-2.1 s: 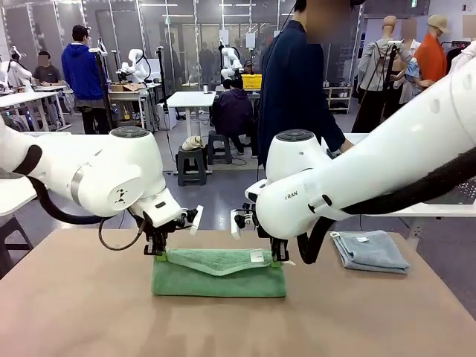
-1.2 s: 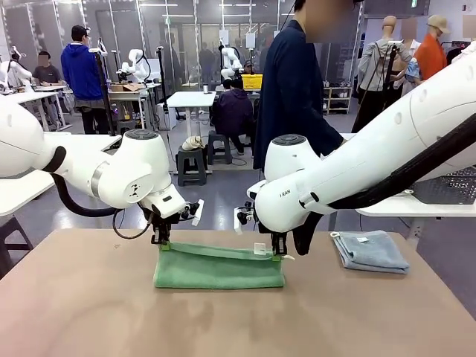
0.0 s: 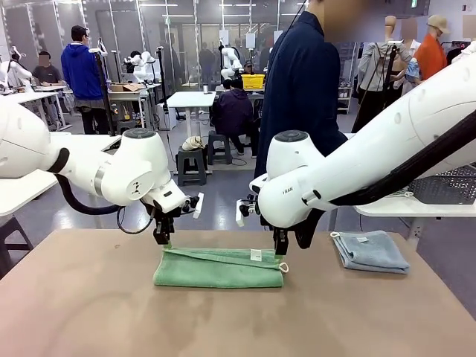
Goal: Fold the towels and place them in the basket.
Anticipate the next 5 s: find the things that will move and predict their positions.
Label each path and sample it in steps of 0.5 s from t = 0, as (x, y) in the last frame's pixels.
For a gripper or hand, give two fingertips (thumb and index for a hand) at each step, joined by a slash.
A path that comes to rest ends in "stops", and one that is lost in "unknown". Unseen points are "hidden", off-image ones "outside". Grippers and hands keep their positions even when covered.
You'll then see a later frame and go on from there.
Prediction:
dark gray plastic basket: (440, 178) (440, 178) (440, 178) (440, 178) (440, 178) (420, 168) (396, 155) hidden hidden hidden hidden
stack of folded towels: (382, 182) (382, 182) (382, 182) (382, 182) (382, 182) (381, 183) (380, 184) hidden hidden hidden (393, 112)
hand on the left: outside (377, 184)/(376, 193) (273, 197)/(275, 205) outside (309, 226)/(312, 234) (350, 208)/(349, 217) (402, 186)/(396, 196) outside outside outside (405, 100)/(399, 112)
hand on the right: outside outside outside outside (394, 152)/(399, 158) outside outside outside outside outside (353, 138)/(365, 133)
robot's left gripper: (168, 247)/(172, 233) (156, 233)/(161, 213) (104, 216)/(116, 192) (83, 215)/(95, 191) (68, 215)/(81, 195) stops
robot's right gripper: (277, 240)/(278, 258) (293, 224)/(291, 244) (333, 206)/(321, 230) (328, 219)/(300, 230) (324, 219)/(295, 229) (324, 221)/(292, 228) (310, 223)/(271, 215) (303, 225)/(264, 214) (301, 240)/(263, 229) (292, 261)/(258, 253) (285, 268)/(253, 261)

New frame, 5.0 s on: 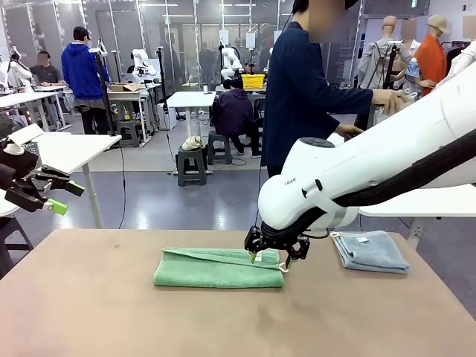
stack of folded towels: (393, 112) hidden hidden hidden hidden (373, 153) stops
hand on the left: (405, 100)/(399, 112) (379, 140)/(382, 150) outside outside outside outside outside outside (280, 198)/(283, 208) outside (245, 208)/(240, 214)
hand on the right: (353, 138)/(365, 133) (348, 137)/(357, 135) outside outside outside (334, 141)/(343, 136) outside outside outside outside outside
robot's right gripper: (285, 268)/(253, 261) (283, 270)/(252, 264) (282, 276)/(251, 269) (283, 276)/(252, 270) (278, 271)/(249, 264) (276, 261)/(247, 253) (278, 260)/(249, 253) (288, 268)/(258, 260) (286, 273)/(258, 267) (282, 273)/(260, 269) (279, 274)/(264, 272)

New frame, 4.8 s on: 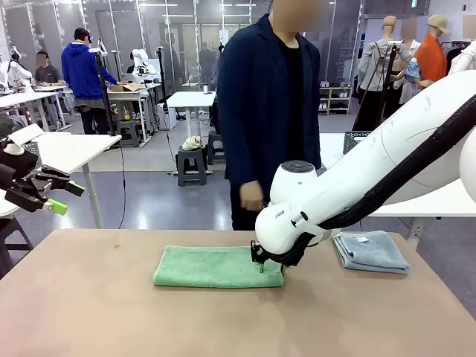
green towel: (219, 267) (219, 267) (219, 267) (228, 267) (237, 265) (222, 263) (213, 260) (211, 262) (209, 265) stops
hand on the left: (262, 203)/(258, 210) (219, 215)/(213, 219) (234, 208)/(230, 213) (260, 196)/(257, 202) (251, 190)/(248, 197) (228, 189)/(225, 196) outside outside (227, 187)/(224, 194) outside outside
robot's right gripper: (282, 273)/(261, 270) (274, 273)/(269, 272) (271, 272)/(269, 272) (280, 271)/(278, 270) (286, 251)/(284, 250) (243, 233)/(241, 234) (202, 252)/(200, 252) (193, 255)/(191, 256) (192, 264)/(187, 265) (197, 257)/(176, 259) (219, 239)/(192, 239)

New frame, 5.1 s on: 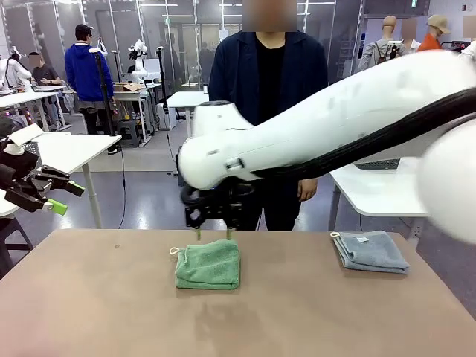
green towel: (208, 266) (208, 266) (208, 266) (208, 266) (208, 266) (208, 266) (208, 266) (208, 266) (208, 266) (209, 266) (240, 253)
robot's right gripper: (230, 237)/(202, 236) (256, 249)/(229, 242) (255, 252)/(228, 244) (255, 252)/(228, 244) (255, 252)/(228, 244) (250, 261)/(225, 253) (248, 265)/(224, 257) (240, 268)/(224, 263) (233, 269)/(230, 268) (232, 267)/(230, 267) (247, 244)/(246, 244)

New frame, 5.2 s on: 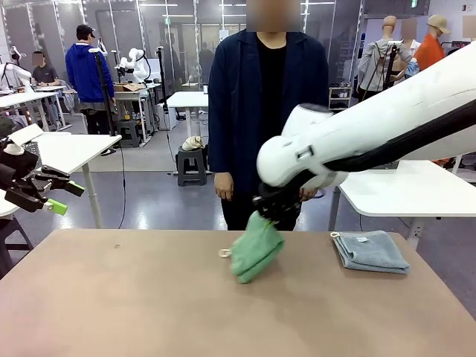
green towel: (256, 247) (299, 237) (342, 228) (352, 226) (352, 228) (357, 233) (365, 243) (371, 248) stops
hand on the left: (233, 194)/(230, 200) (234, 194)/(231, 200) (235, 194)/(232, 201) (235, 194)/(232, 201) (234, 194)/(231, 201) (234, 194)/(231, 201) (235, 194)/(232, 200) (236, 193)/(233, 200) (236, 194)/(233, 201) (229, 196)/(226, 202) (212, 197)/(209, 204)
hand on the right: (300, 196)/(303, 201) (300, 196)/(302, 201) (300, 196)/(302, 201) (300, 196)/(302, 201) (299, 196)/(300, 202) (299, 196)/(301, 201) (300, 196)/(301, 201) (301, 196)/(303, 201) (302, 194)/(303, 200) (295, 193)/(297, 198) (279, 194)/(281, 200)
robot's right gripper: (271, 226)/(269, 226) (326, 211)/(325, 211) (353, 203)/(352, 203) (358, 203)/(356, 203) (356, 206)/(354, 205) (369, 209)/(367, 209) (382, 225)/(380, 225) (393, 241)/(391, 241) (400, 246)/(387, 242) (415, 228)/(392, 222) (454, 187)/(426, 181)

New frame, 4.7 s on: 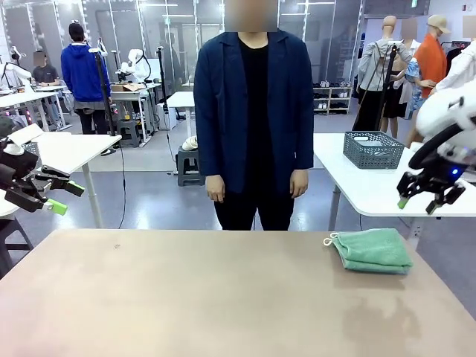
green towel: (373, 249) (373, 249) (373, 249) (373, 249) (373, 249) (373, 249) (371, 246) (367, 240) (356, 241) (367, 170) (380, 125)
blue towel: (370, 252) (370, 252) (370, 252) (370, 252) (370, 252) (370, 252) (371, 251) (371, 250) (360, 245) (371, 173) (376, 132)
hand on the left: (225, 196)/(222, 203) (203, 198)/(200, 205) (202, 199)/(199, 206) (222, 202)/(219, 208) (248, 206)/(245, 213) (256, 211)/(252, 218) (244, 220)/(240, 228) (223, 232)/(219, 240) (224, 241)/(219, 248) (260, 239)/(254, 248) (283, 217)/(289, 220)
hand on the right: (290, 193)/(292, 198) (271, 195)/(274, 201) (272, 196)/(274, 202) (290, 202)/(292, 209) (314, 208)/(314, 215) (320, 209)/(319, 216) (345, 220)/(351, 225) (387, 239)/(405, 239) (367, 238)/(385, 236) (370, 160)/(377, 150) (376, 117)/(373, 121)
robot's right gripper: (428, 211)/(402, 205) outside/(444, 163) outside/(473, 127) stops

